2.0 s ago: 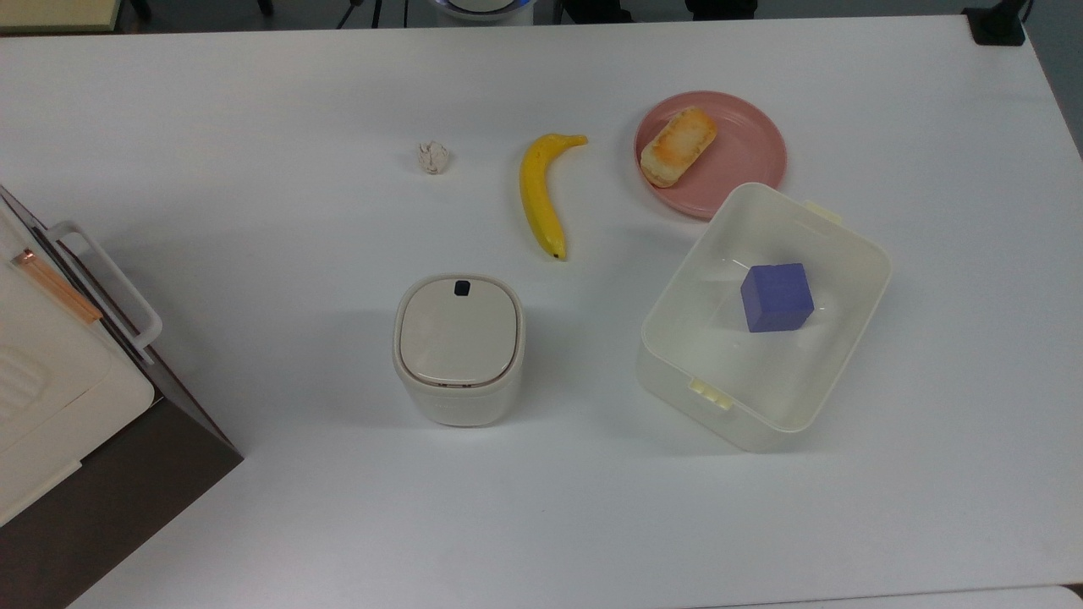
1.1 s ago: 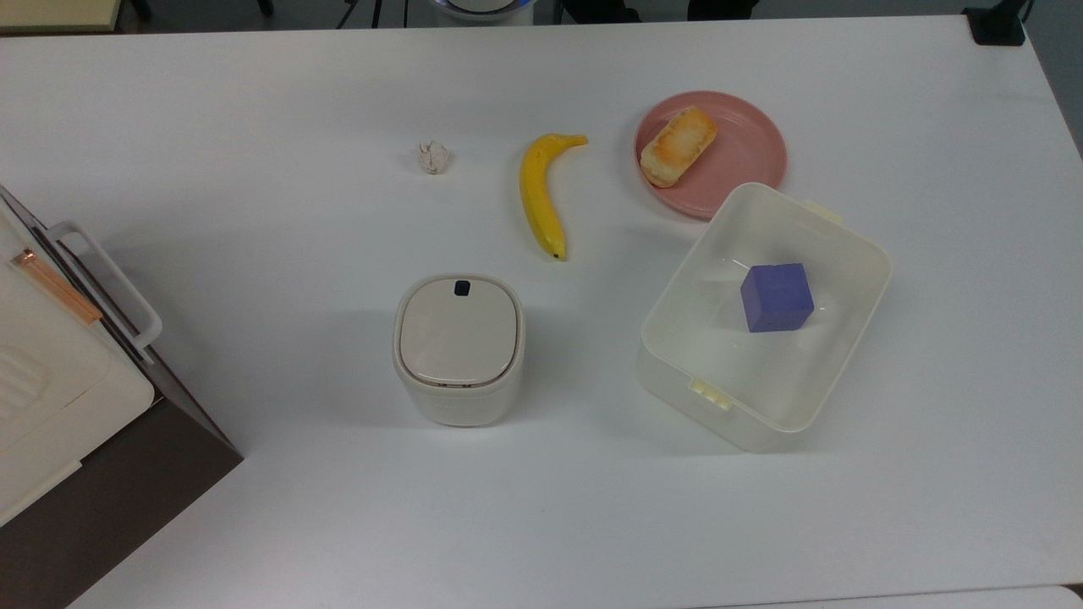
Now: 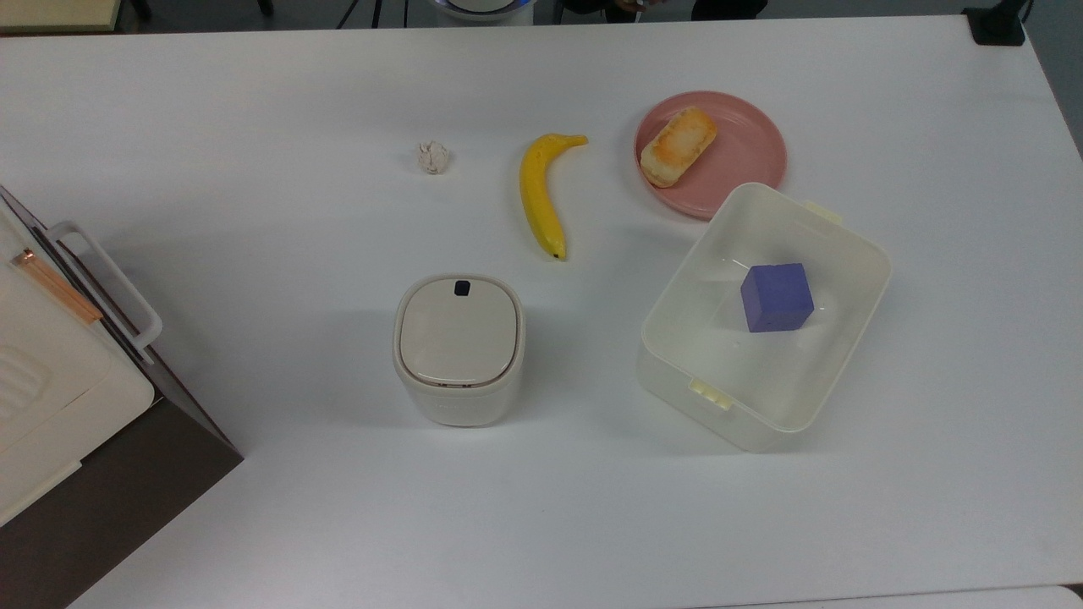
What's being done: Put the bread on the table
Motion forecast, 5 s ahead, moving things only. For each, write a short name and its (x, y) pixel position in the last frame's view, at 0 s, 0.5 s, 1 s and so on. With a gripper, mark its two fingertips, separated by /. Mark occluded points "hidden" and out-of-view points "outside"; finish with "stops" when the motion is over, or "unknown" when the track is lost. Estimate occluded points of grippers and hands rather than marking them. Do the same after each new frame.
toasted bread piece: (679, 145) (679, 145) (679, 145) (679, 145) (679, 145) (679, 145) (677, 147) (683, 151) (700, 155) (699, 156) (708, 160)
gripper: outside outside outside outside (481, 51)/(571, 63) (587, 93)/(657, 114) (622, 93)/(678, 111) (614, 117)/(667, 133) (642, 109)/(698, 126) (667, 108)/(722, 125) (682, 137)/(733, 150)

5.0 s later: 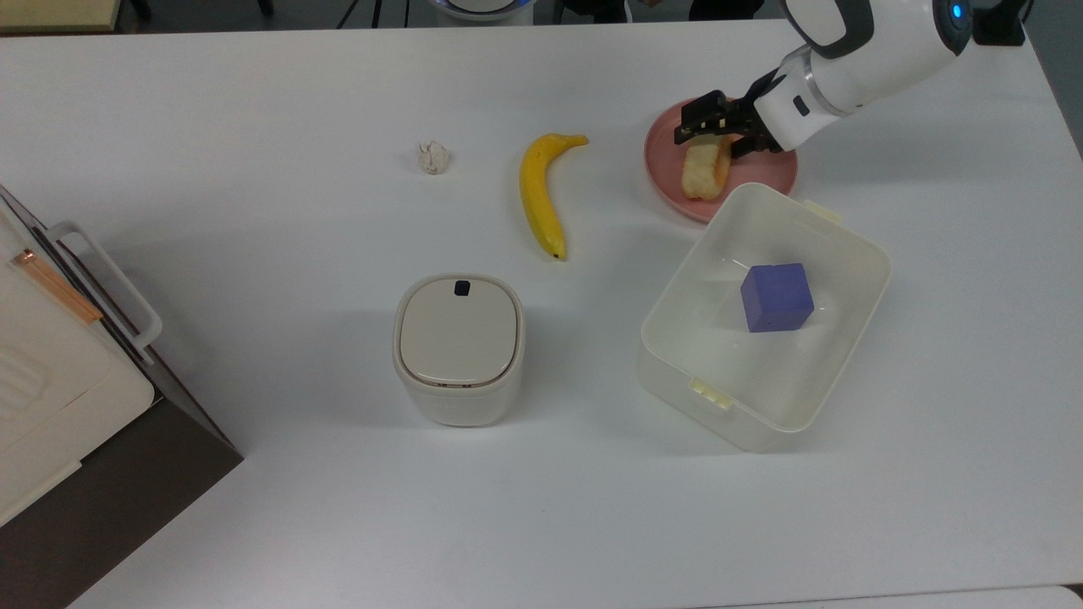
toasted bread piece: (707, 159) (715, 165) (716, 167) (661, 171) (492, 195) (400, 198) (339, 202) stops
gripper: (681, 136)/(733, 150) (697, 141)/(719, 147) (704, 145)/(712, 147) (648, 148)/(655, 150) (493, 173)/(500, 176) (411, 176)/(417, 180) (333, 181)/(339, 186) (317, 168)/(358, 201) (306, 158)/(366, 207) (276, 89)/(344, 149) outside

